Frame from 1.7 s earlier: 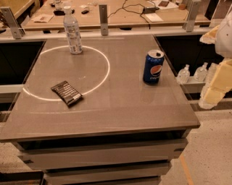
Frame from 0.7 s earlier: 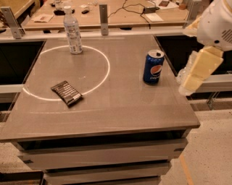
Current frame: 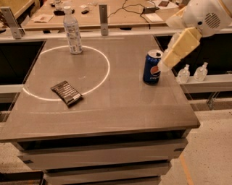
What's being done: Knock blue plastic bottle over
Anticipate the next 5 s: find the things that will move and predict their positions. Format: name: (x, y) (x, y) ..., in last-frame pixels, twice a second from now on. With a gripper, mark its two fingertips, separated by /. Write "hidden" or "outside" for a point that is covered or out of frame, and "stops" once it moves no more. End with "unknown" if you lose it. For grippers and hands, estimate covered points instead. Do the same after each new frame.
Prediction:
robot gripper: (162, 68)/(163, 59) (151, 61)/(153, 52) (140, 53)/(142, 46) (123, 46)/(125, 39) (112, 46)/(114, 39) (101, 46)/(102, 40) (89, 48)/(91, 41) (84, 48)/(86, 41) (78, 45)/(81, 38) (70, 42)/(75, 34) (66, 39)/(70, 31)

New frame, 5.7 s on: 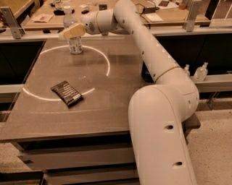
clear plastic water bottle: (73, 32) (73, 32) (70, 31) (68, 30) (70, 27) (71, 26) (76, 35) (82, 43) (87, 46) (86, 48) (87, 50)
robot gripper: (60, 36)/(64, 28) (58, 35)/(62, 27) (57, 31)/(61, 24) (56, 27)/(60, 21) (58, 24)/(61, 19) (60, 23)/(61, 17) (63, 31)/(64, 25) (68, 39)/(69, 33) (72, 42)/(73, 35) (71, 41)/(74, 37) (72, 37)/(79, 40)

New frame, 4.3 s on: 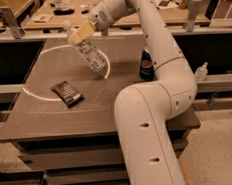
clear plastic water bottle: (86, 48) (87, 50) (90, 52) (95, 55) (98, 59) (96, 55) (92, 56) (86, 59) (86, 62) (87, 64) (87, 66)
robot gripper: (70, 42)/(72, 36) (71, 38)/(77, 39) (73, 37)/(83, 43) (77, 38)/(89, 48) (81, 42)/(93, 53) (81, 41)/(97, 50) (77, 44)/(94, 51) (72, 49)/(90, 55) (72, 54)/(91, 59) (73, 57)/(92, 60) (72, 59)/(91, 62)

